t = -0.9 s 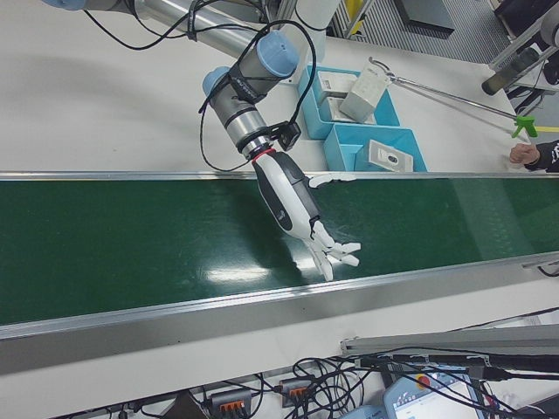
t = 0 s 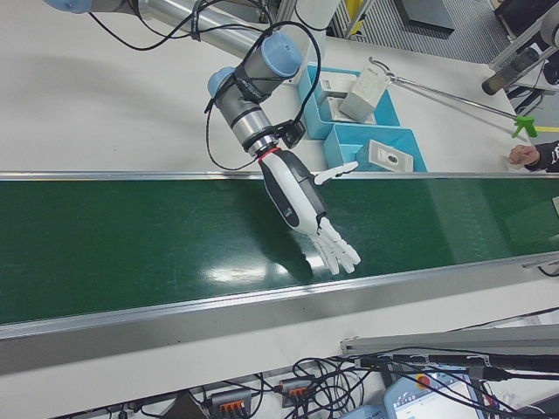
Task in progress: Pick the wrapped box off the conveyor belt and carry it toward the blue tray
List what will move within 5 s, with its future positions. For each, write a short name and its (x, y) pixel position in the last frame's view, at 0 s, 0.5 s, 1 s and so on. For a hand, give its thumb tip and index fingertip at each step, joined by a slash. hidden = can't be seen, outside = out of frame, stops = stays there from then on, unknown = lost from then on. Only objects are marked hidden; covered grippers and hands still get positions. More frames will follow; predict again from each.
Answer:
wrapped white box: (557, 206) (556, 206) (555, 205) (552, 205) (544, 205) (535, 204) (525, 205) (514, 205) (503, 206) (487, 207) (473, 207)
white five-fingered robot hand: (357, 164)/(359, 260) (360, 160)/(366, 255) (363, 156)/(374, 250) (365, 153)/(380, 246) (363, 152)/(378, 247) (361, 152)/(376, 248) (361, 153)/(376, 248) (361, 154)/(376, 249) (361, 155)/(376, 250) (365, 161)/(376, 243) (367, 156)/(380, 241)

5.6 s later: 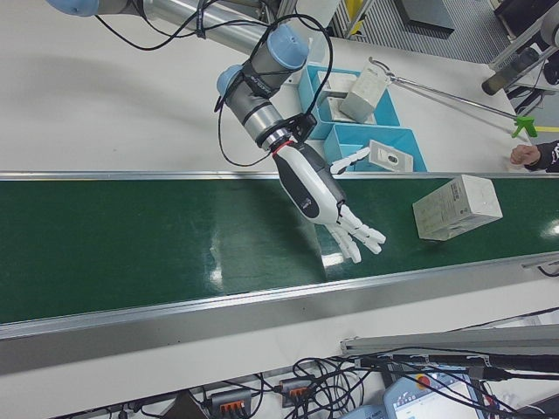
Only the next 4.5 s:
wrapped white box: (457, 208) (437, 208) (419, 208) (402, 208) (385, 208) (372, 207) (368, 198) (406, 186) (469, 177) (507, 171)
white five-fingered robot hand: (369, 150)/(385, 240) (365, 154)/(379, 246) (364, 159)/(377, 248) (364, 166)/(377, 247) (365, 173)/(377, 247) (361, 175)/(375, 249) (359, 159)/(373, 231) (390, 140)/(399, 197) (442, 126)/(445, 160) (473, 117)/(473, 139)

